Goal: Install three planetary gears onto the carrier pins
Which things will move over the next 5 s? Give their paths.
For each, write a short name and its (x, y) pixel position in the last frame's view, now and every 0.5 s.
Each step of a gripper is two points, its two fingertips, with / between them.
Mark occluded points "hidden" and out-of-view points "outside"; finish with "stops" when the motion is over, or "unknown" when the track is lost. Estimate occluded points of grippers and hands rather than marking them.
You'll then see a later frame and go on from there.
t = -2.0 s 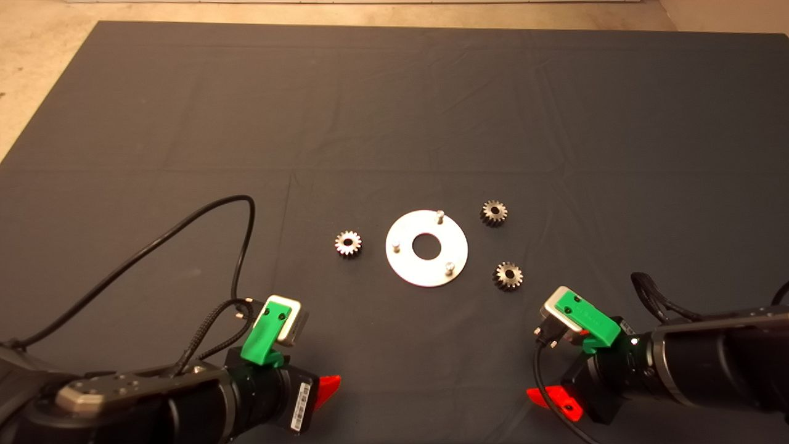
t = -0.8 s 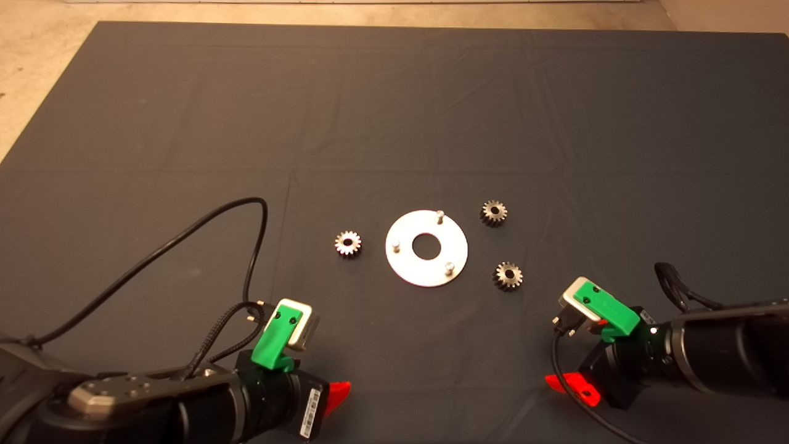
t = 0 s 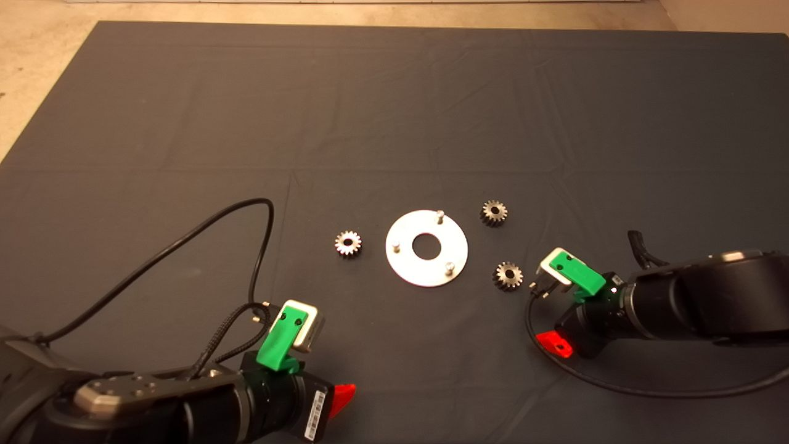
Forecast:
robot's right gripper: (538, 338)/(576, 300) (522, 322)/(559, 285) (521, 305)/(560, 271) (515, 297)/(553, 264) (492, 292)/(530, 258) (493, 288)/(531, 255) (490, 288)/(528, 256) (488, 296)/(521, 268) (490, 293)/(519, 269) (494, 289)/(518, 269) (500, 286)/(521, 269)

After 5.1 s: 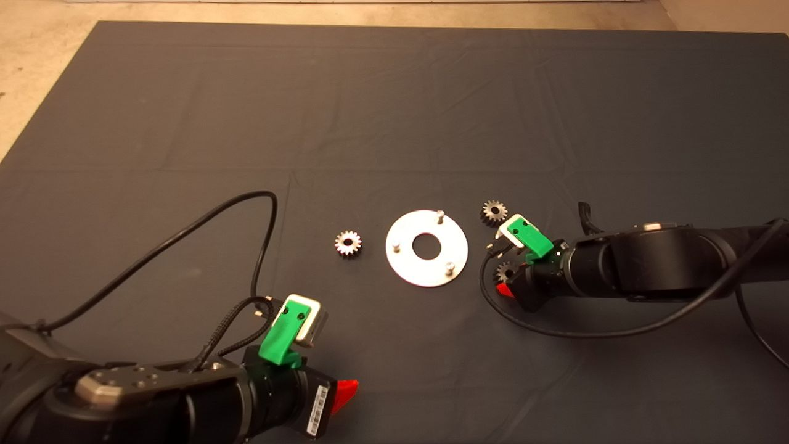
small steel gear: (508, 275) (508, 274) (507, 271) (507, 271) (503, 264) (494, 245) (474, 251) (460, 255) (453, 258) stops
robot's right gripper: (501, 285)/(520, 269) (502, 282)/(517, 270) (503, 281)/(517, 269) (502, 281)/(516, 269) (500, 267)/(513, 256) (490, 257)/(504, 245) (463, 264)/(476, 251) (462, 263)/(475, 251) (450, 262)/(463, 251) (440, 271)/(453, 260) (445, 269)/(458, 257)

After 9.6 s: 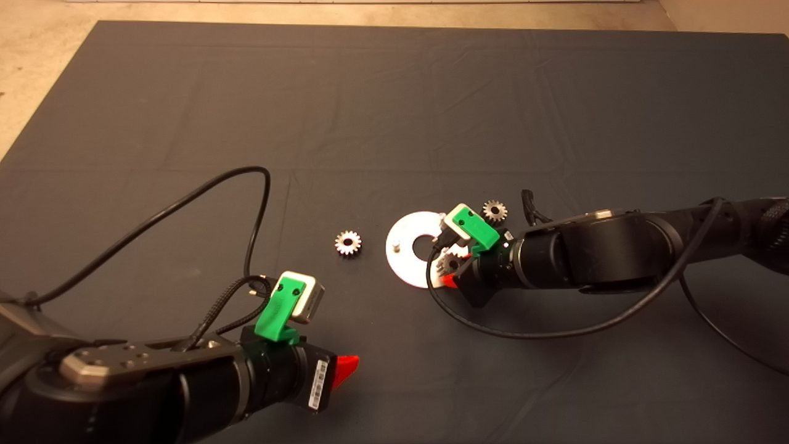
robot's right gripper: (449, 278)/(461, 265) (449, 279)/(462, 265) (450, 285)/(466, 269) (449, 289)/(468, 270) (467, 270)/(489, 247) (501, 248)/(523, 228) (502, 232)/(524, 214) (497, 225)/(521, 205) (495, 224)/(518, 205) (495, 221)/(514, 206) (493, 223)/(512, 209)

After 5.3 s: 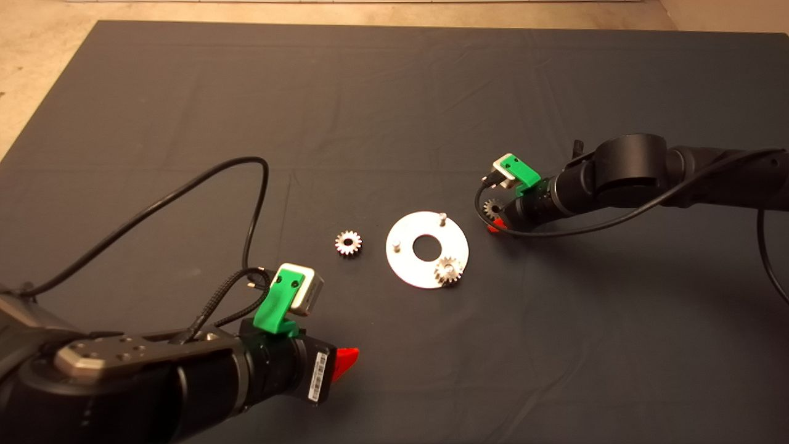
robot's right gripper: (492, 224)/(509, 212) (490, 222)/(505, 212) (490, 222)/(505, 212) (491, 222)/(504, 212) (492, 221)/(502, 213) (487, 222)/(497, 213) (484, 224)/(498, 211) (482, 224)/(496, 211) (480, 224)/(494, 210) stops

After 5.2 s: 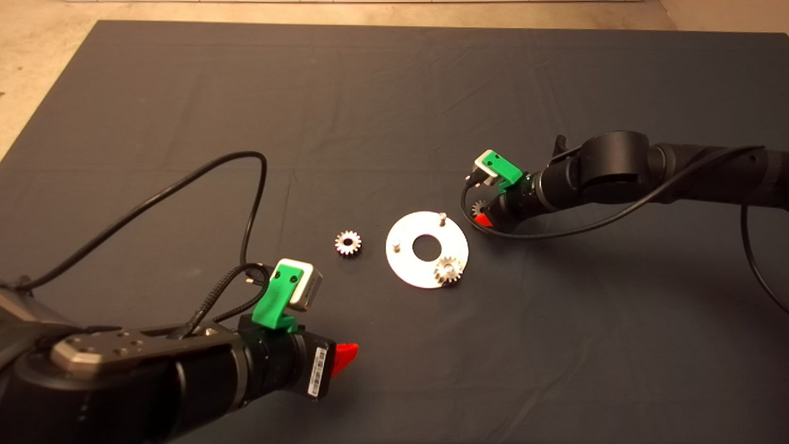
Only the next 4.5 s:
small steel gear: (482, 212) (480, 216) (479, 220) (478, 217) (475, 211) (463, 211) (449, 213) (446, 213) (448, 209) (444, 207)
robot's left gripper: (306, 336)/(349, 348) (306, 336)/(349, 348) (306, 336)/(349, 348) (306, 331)/(349, 342) (306, 330)/(349, 341) (306, 331)/(349, 341) (306, 331)/(350, 341) (306, 329)/(350, 339) (306, 324)/(350, 334) (305, 321)/(349, 331)
robot's right gripper: (476, 219)/(488, 207) (477, 218)/(488, 208) (474, 229)/(484, 218) (483, 218)/(493, 207) (471, 217)/(480, 206) (463, 214)/(472, 204) (447, 218)/(457, 206) (445, 217)/(454, 206) (447, 214)/(456, 203) (440, 214)/(449, 203)

